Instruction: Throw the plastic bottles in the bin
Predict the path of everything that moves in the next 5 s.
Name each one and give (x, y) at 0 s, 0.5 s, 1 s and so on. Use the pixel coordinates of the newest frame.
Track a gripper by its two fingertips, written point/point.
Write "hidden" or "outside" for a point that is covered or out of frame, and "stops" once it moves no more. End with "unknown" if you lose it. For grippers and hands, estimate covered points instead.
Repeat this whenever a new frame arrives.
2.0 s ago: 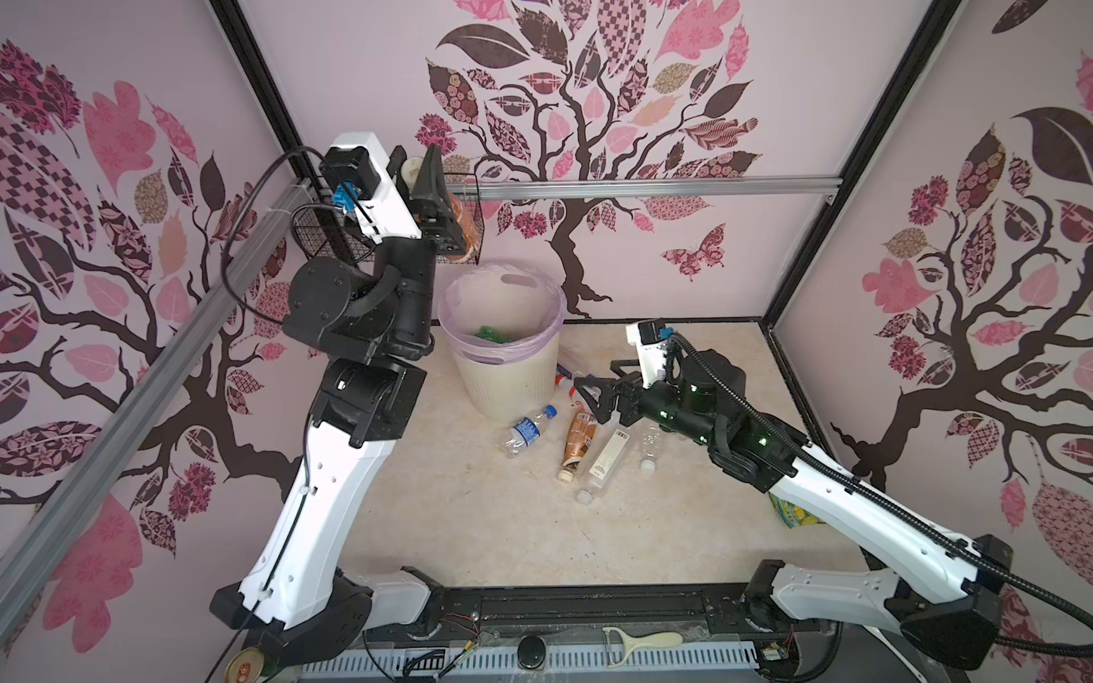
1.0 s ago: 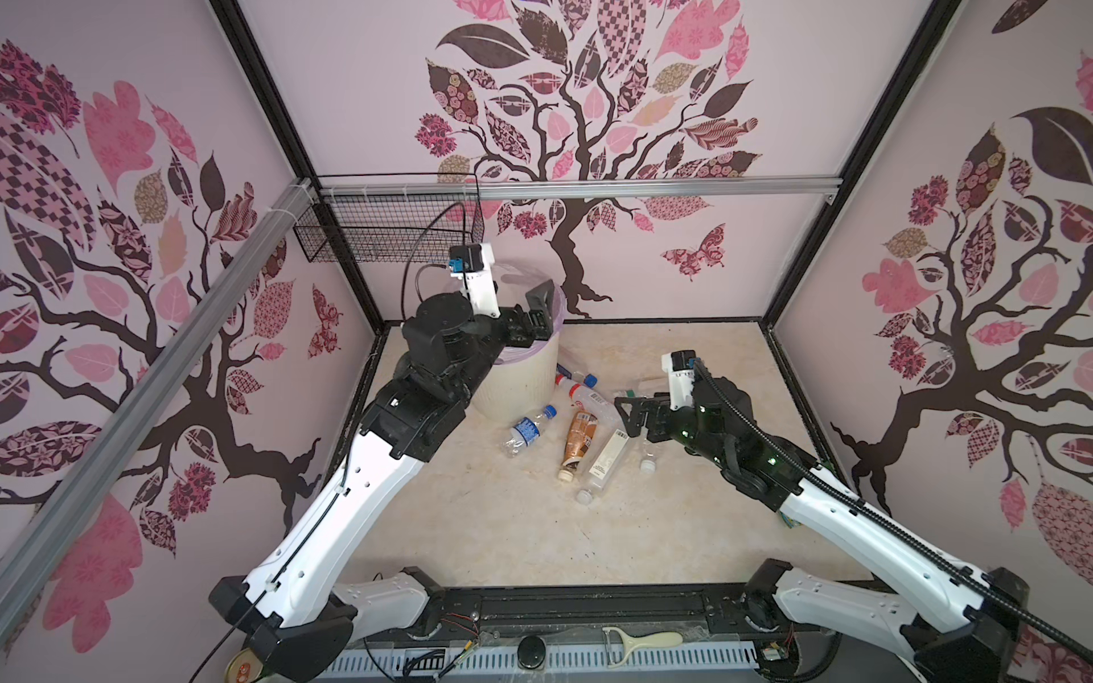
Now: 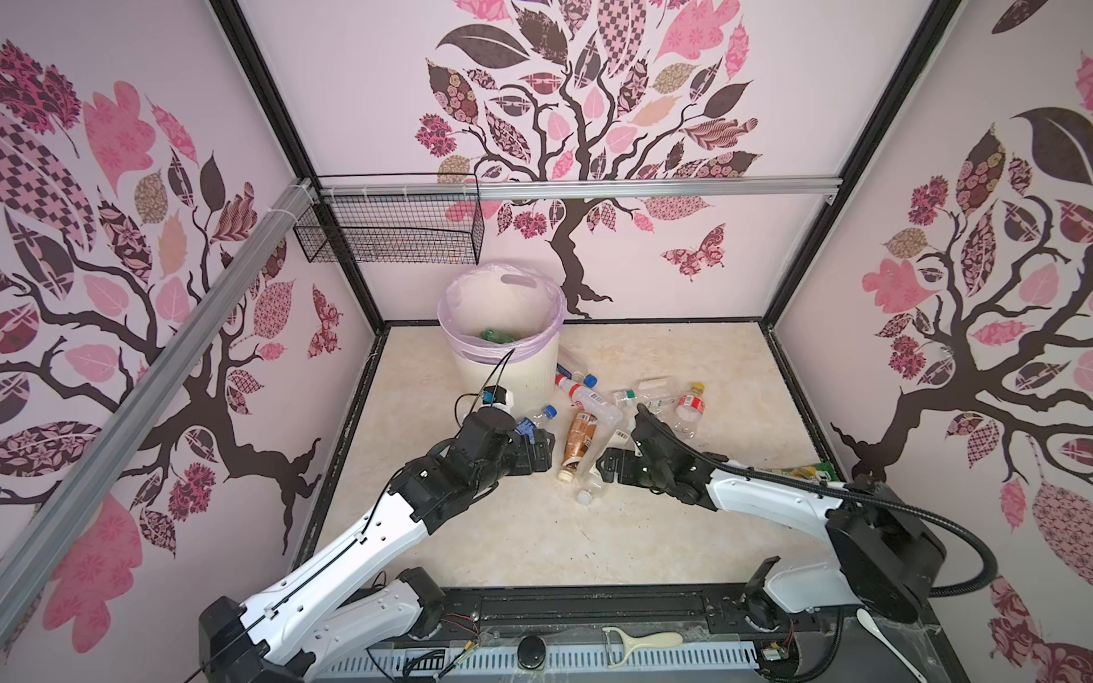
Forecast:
clear bottle with white label: (601, 463) (600, 463) (600, 463) (599, 462) (599, 461) (605, 461) (609, 461) (618, 461) (622, 458) (625, 451) (615, 429)
robot's left gripper: (510, 442)/(554, 440) (509, 452)/(552, 447) (512, 453)/(554, 449) (511, 454)/(553, 450) (511, 455)/(554, 451) (514, 455)/(557, 450) (514, 457)/(556, 452) (516, 459)/(558, 454) (516, 459)/(558, 454) (515, 459)/(558, 454) (516, 418)/(559, 412)
robot's right gripper: (597, 463)/(633, 469) (591, 461)/(626, 468) (597, 463)/(632, 470) (584, 459)/(620, 466) (594, 460)/(631, 466) (601, 461)/(639, 466) (590, 471)/(629, 474) (602, 474)/(637, 476) (613, 480)/(639, 481) (615, 476)/(639, 476) (605, 456)/(629, 454)

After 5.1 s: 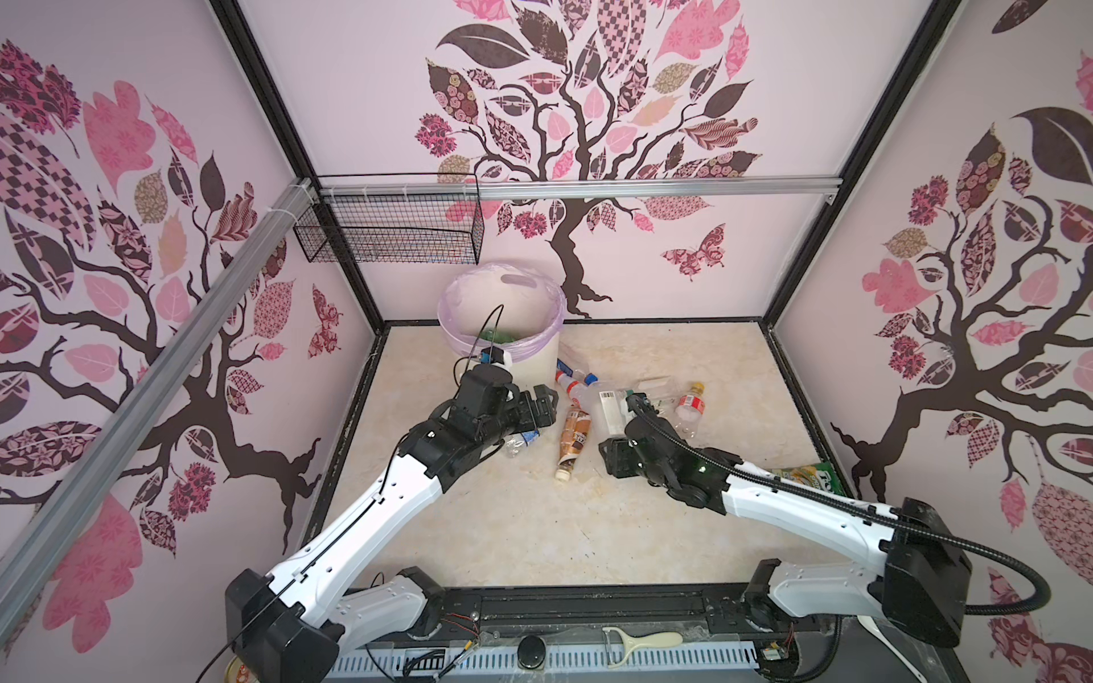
clear bottle with white label: (611, 422) (601, 399) (597, 391) (596, 388) (590, 386) (562, 337) (540, 330) (519, 331) (499, 331) hidden hidden
robot's left gripper: (516, 405)/(558, 397) (548, 382)/(586, 373) (561, 370)/(597, 358) (579, 366)/(603, 358) (578, 364)/(600, 357) (541, 293)/(568, 291) (493, 187)/(531, 196) (437, 179)/(480, 181) (462, 209)/(518, 212) (517, 284)/(566, 286) (567, 382)/(611, 389)
robot's right gripper: (600, 448)/(623, 445) (587, 426)/(610, 423) (582, 419)/(603, 415) (581, 417)/(602, 412) (583, 416)/(611, 409) (593, 408)/(630, 394) (588, 392)/(626, 378) (583, 394)/(622, 381) (584, 398)/(622, 384) (625, 395)/(665, 390) (643, 446)/(684, 447)

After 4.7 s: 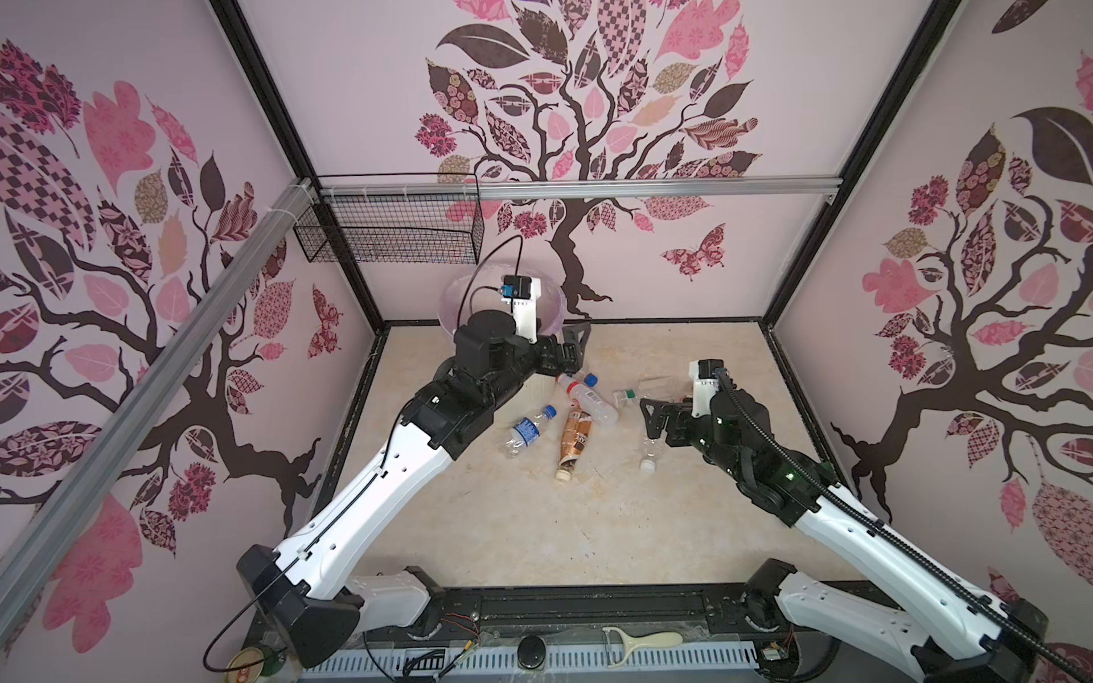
clear unlabelled bottle with white cap: (651, 442) (651, 442) (651, 442) (653, 442) (654, 435) (654, 422) (636, 407) (615, 394) (611, 390) (610, 389) (554, 316)
robot's left gripper: (540, 320)/(588, 326) (572, 415)/(616, 423) (555, 432)/(598, 435) (548, 431)/(592, 432) (544, 437)/(589, 438) (545, 428)/(590, 429) (553, 384)/(598, 382) (572, 385)/(615, 383) (586, 376)/(621, 372) (595, 372)/(617, 370) (586, 338)/(610, 337)
robot's right gripper: (640, 402)/(681, 402) (642, 461)/(683, 463) (636, 470)/(669, 472) (637, 465)/(658, 466) (641, 461)/(656, 462) (645, 454)/(659, 456) (632, 444)/(646, 444) (611, 429)/(623, 427) (607, 429)/(618, 426) (607, 428)/(619, 424) (605, 422)/(638, 412)

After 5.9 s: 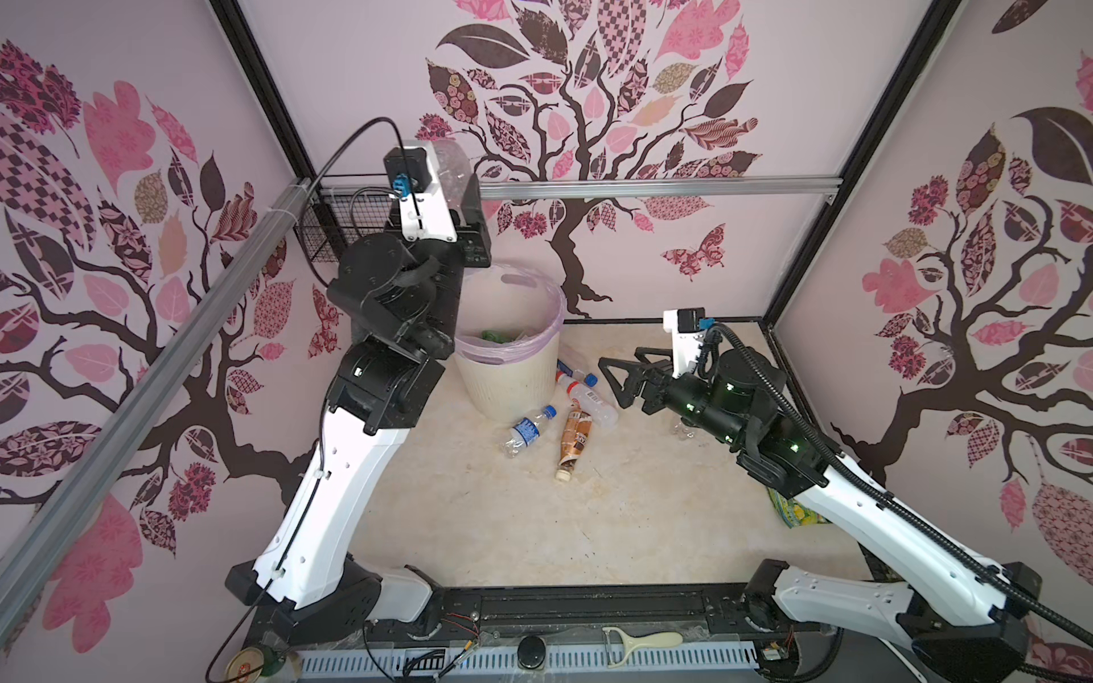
clear unlabelled bottle with white cap: (454, 184) (512, 309) hidden hidden (483, 331) stops
robot's left gripper: (433, 179)/(475, 180) (480, 268)/(530, 271) (490, 262)/(546, 263) (504, 355)/(550, 352) (488, 408)/(531, 401) (480, 439)/(519, 426) (481, 442)/(520, 429) (481, 445)/(519, 432) (482, 454)/(519, 439) (487, 457)/(522, 440) (504, 463)/(541, 448)
robot's right gripper: (599, 362)/(634, 352) (594, 369)/(629, 359) (599, 385)/(636, 377) (605, 420)/(644, 416) (575, 462)/(609, 459) (555, 479)/(588, 475) (553, 476)/(585, 473) (559, 475)/(583, 472) (581, 480)/(597, 479) (598, 480)/(611, 479) (610, 482)/(621, 481)

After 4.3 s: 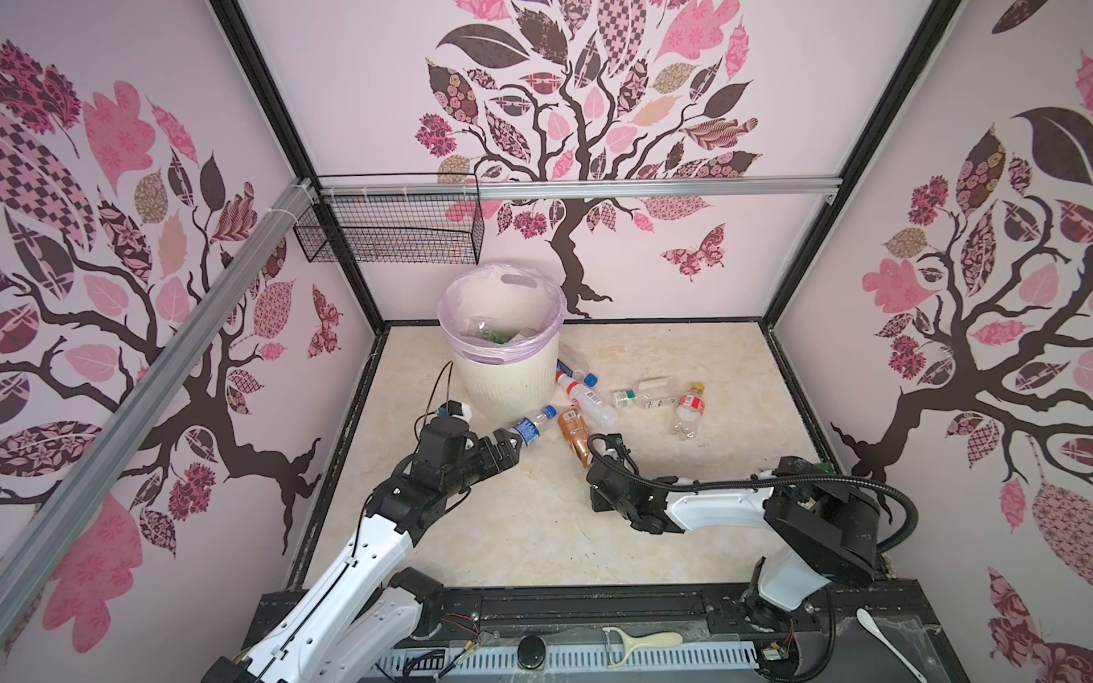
brown-label bottle: (579, 441) (582, 439) (584, 437) (579, 437) (577, 437) (580, 433) (581, 422) (577, 419) (573, 417) (568, 411) (555, 363)
robot's left gripper: (485, 456)/(521, 440) (497, 460)/(533, 444) (508, 458)/(545, 443) (509, 455)/(546, 441) (506, 454)/(543, 440) (510, 456)/(547, 441) (537, 423)/(572, 407) (550, 407)/(581, 393) (556, 400)/(579, 390) (554, 397)/(574, 390) (542, 343)/(567, 339)
robot's right gripper: (593, 482)/(607, 481) (606, 482)/(617, 481) (609, 475)/(620, 474) (578, 471)/(604, 465) (579, 472)/(595, 468) (588, 472)/(601, 468) (584, 459)/(596, 456) (577, 456)/(590, 452) (573, 457)/(585, 452) (572, 452)/(596, 442) (576, 418)/(615, 400)

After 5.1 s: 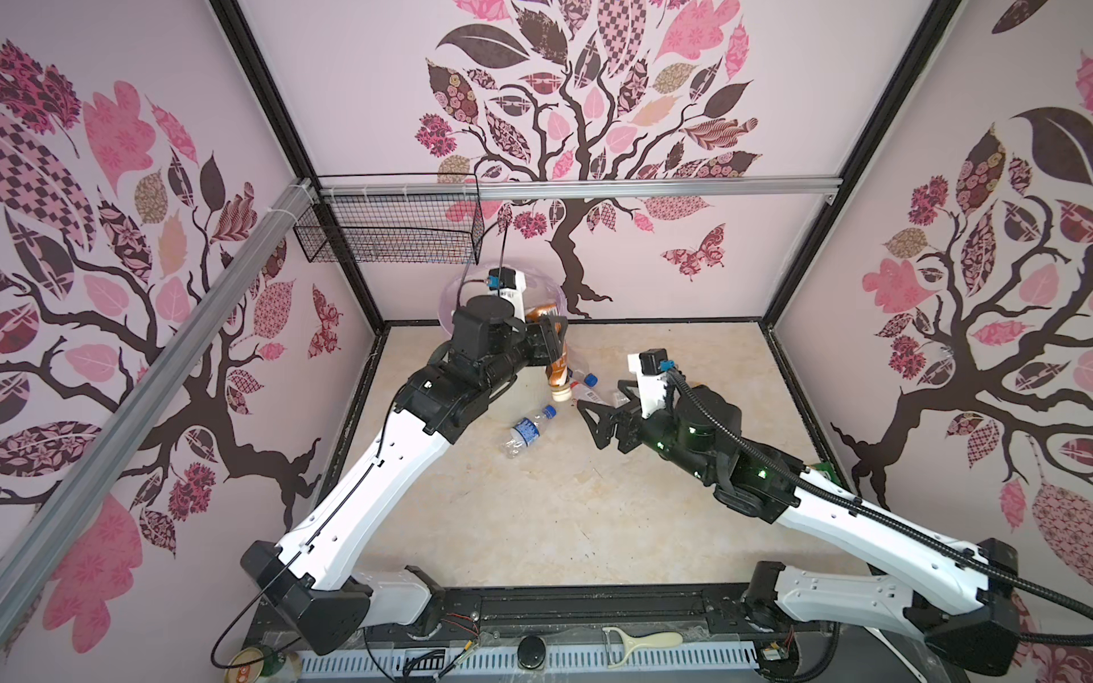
brown-label bottle: (552, 352) (506, 241) hidden hidden hidden (509, 324) stops
robot's left gripper: (537, 323)/(564, 321) (480, 208)/(520, 212) (464, 237)/(514, 236) (493, 243)/(550, 246) (528, 340)/(577, 347) (500, 423)/(546, 429) (496, 442)/(539, 447) (499, 434)/(540, 440) (506, 437)/(542, 443) (518, 446)/(543, 450) (532, 444)/(555, 448)
robot's right gripper: (577, 404)/(617, 385) (573, 372)/(615, 349) (570, 382)/(612, 359) (581, 397)/(622, 378) (606, 412)/(647, 398) (613, 421)/(653, 412) (615, 424)/(654, 415) (617, 431)/(655, 421) stops

